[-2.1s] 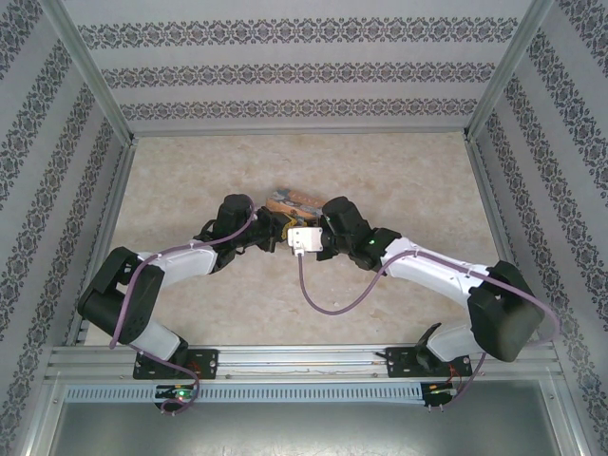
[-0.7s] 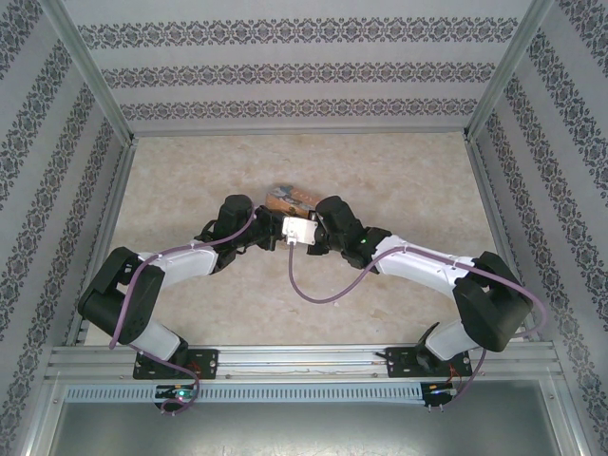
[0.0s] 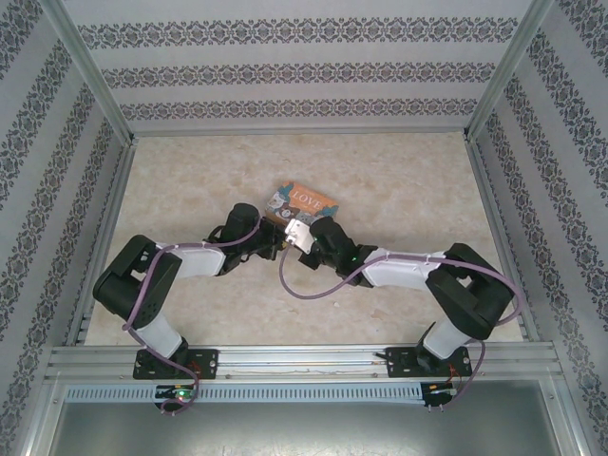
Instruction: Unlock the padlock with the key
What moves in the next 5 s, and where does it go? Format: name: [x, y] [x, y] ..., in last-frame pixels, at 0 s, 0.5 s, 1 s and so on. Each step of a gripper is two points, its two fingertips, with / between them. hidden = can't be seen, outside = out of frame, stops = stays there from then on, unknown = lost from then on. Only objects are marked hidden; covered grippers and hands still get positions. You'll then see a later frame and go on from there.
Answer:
orange LOVE tin box: [301, 210] [301, 210] [303, 212] [304, 215] [314, 214] [318, 214] stops
small blue padlock: hidden hidden hidden [301, 240] [318, 239] [324, 242] [326, 245] stops
small silver key: hidden hidden hidden [306, 248] [324, 245] [327, 250] [328, 254] [326, 256] [321, 256] stops
robot's left gripper: [292, 235]/[293, 234] [294, 240]/[295, 235] [284, 240]/[292, 226] [256, 225]/[272, 213] [228, 207]/[251, 200] [221, 199]/[246, 194] [220, 200]/[246, 195] [220, 203]/[246, 197] [220, 203]/[247, 198] [217, 202]/[250, 197] [230, 192]/[263, 190]
robot's right gripper: [297, 240]/[297, 240] [298, 245]/[298, 245] [298, 248]/[298, 248] [305, 248]/[305, 248] [325, 245]/[325, 245] [327, 253]/[327, 253] [326, 258]/[326, 258] [328, 258]/[330, 259] [329, 257]/[335, 257] [334, 248]/[357, 250] [354, 234]/[383, 239]

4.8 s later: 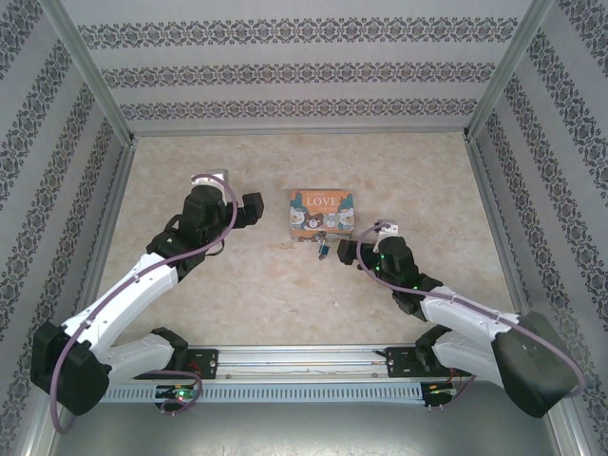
orange LOVE tin box: [322, 215] [322, 215] [322, 215] [322, 215] [322, 215] [319, 216] [310, 218] [305, 218] stops
robot's left gripper: [221, 199]/[255, 197] [243, 173]/[273, 171] [264, 182]/[291, 180] [276, 194]/[299, 189] [285, 216]/[304, 210] [289, 224]/[303, 219] [279, 236]/[295, 228] [243, 212]/[263, 203] [259, 180]/[278, 176] [282, 195]/[299, 192] [296, 198]/[309, 195]
robot's right gripper: [344, 241]/[372, 244] [365, 230]/[393, 237] [371, 237]/[398, 248] [374, 228]/[397, 242] [354, 210]/[374, 223] [330, 203]/[350, 214] [312, 197]/[333, 206] [338, 191]/[361, 200] [348, 209]/[371, 218] [343, 224]/[364, 233] [326, 236]/[344, 242]

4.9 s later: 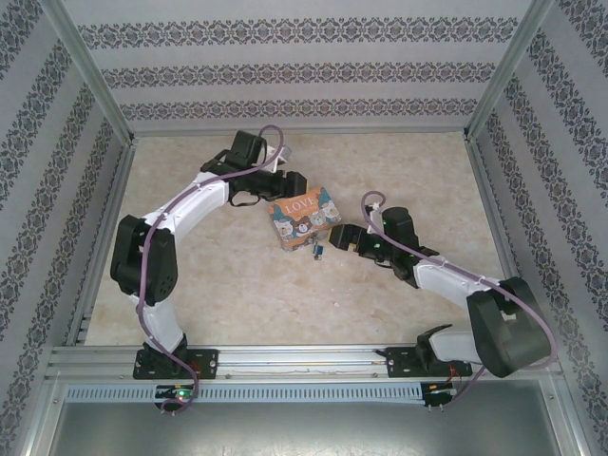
robot's left gripper: [293, 194]/[307, 191] [297, 212]/[310, 209] stops
robot's right gripper: [330, 234]/[348, 240] [317, 242]/[332, 246] [309, 240]/[322, 241] [307, 240]/[318, 241] [307, 240]/[315, 241] [307, 241]/[316, 242] [308, 242]/[315, 243] [311, 242]/[315, 242] [315, 242]/[315, 242] [320, 240]/[320, 240] [324, 236]/[324, 236]

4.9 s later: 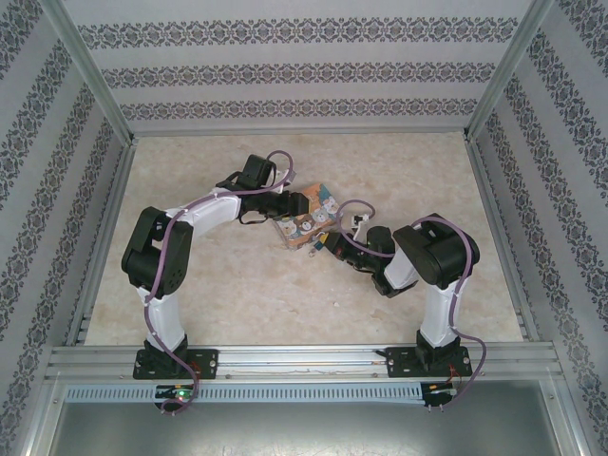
small blue padlock: [318, 244] [324, 238] [341, 232] [358, 228] [366, 234] [370, 241] [371, 255] [366, 271] [356, 281] [351, 286] [348, 288]
small silver key: [313, 252] [318, 245] [335, 238] [353, 235] [362, 241] [367, 249] [369, 264] [364, 281] [356, 291] [351, 296] [348, 298]
robot's left gripper: [298, 214]/[309, 212] [298, 214]/[309, 211] [291, 212]/[305, 208] [261, 193]/[280, 189] [223, 185]/[252, 189] [208, 186]/[241, 197] [219, 206]/[248, 218] [219, 203]/[249, 216] stops
robot's right gripper: [323, 237]/[323, 237] [328, 231]/[328, 231] [348, 228]/[348, 228] [365, 221]/[365, 221] [372, 228]/[372, 228] [372, 232]/[372, 232] [374, 239]/[374, 239] [363, 264]/[363, 264] [354, 275]/[354, 275] [348, 280]/[348, 280] [346, 282]/[346, 282]

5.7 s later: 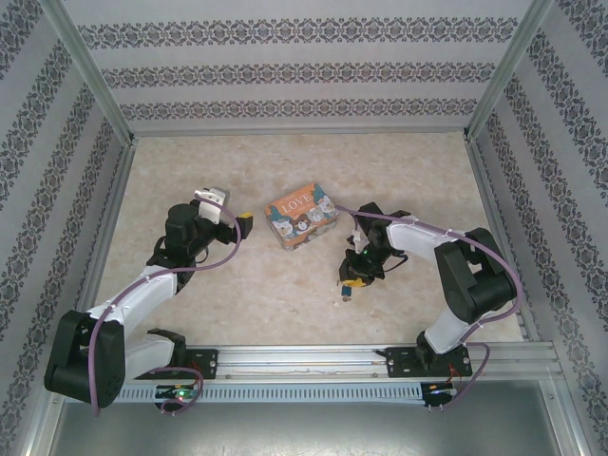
robot's left gripper: [218, 199]/[248, 213] [218, 199]/[248, 213] [218, 199]/[248, 213] [215, 198]/[246, 212] [212, 197]/[244, 212] [212, 199]/[243, 213] [210, 202]/[241, 217] [210, 203]/[240, 218] [210, 202]/[241, 218] [197, 199]/[231, 209] [171, 221]/[207, 221]
robot's right gripper: [343, 283]/[349, 285] [344, 271]/[359, 274] [358, 242]/[383, 242] [373, 220]/[407, 219] [393, 210]/[428, 212] [394, 211]/[428, 212] [392, 214]/[425, 216] [397, 209]/[431, 210] [394, 214]/[426, 213] [395, 205]/[426, 206] [394, 206]/[425, 207]

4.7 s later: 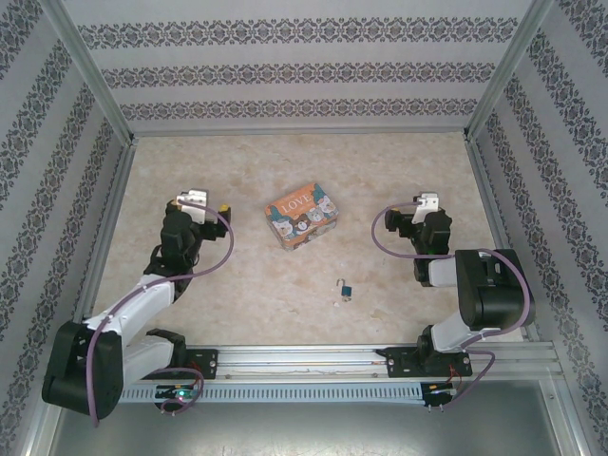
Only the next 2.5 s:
robot's left gripper: [186, 201]/[222, 206] [167, 224]/[202, 223] [173, 219]/[207, 219] [183, 220]/[216, 222] [175, 204]/[208, 204] [178, 209]/[210, 208]

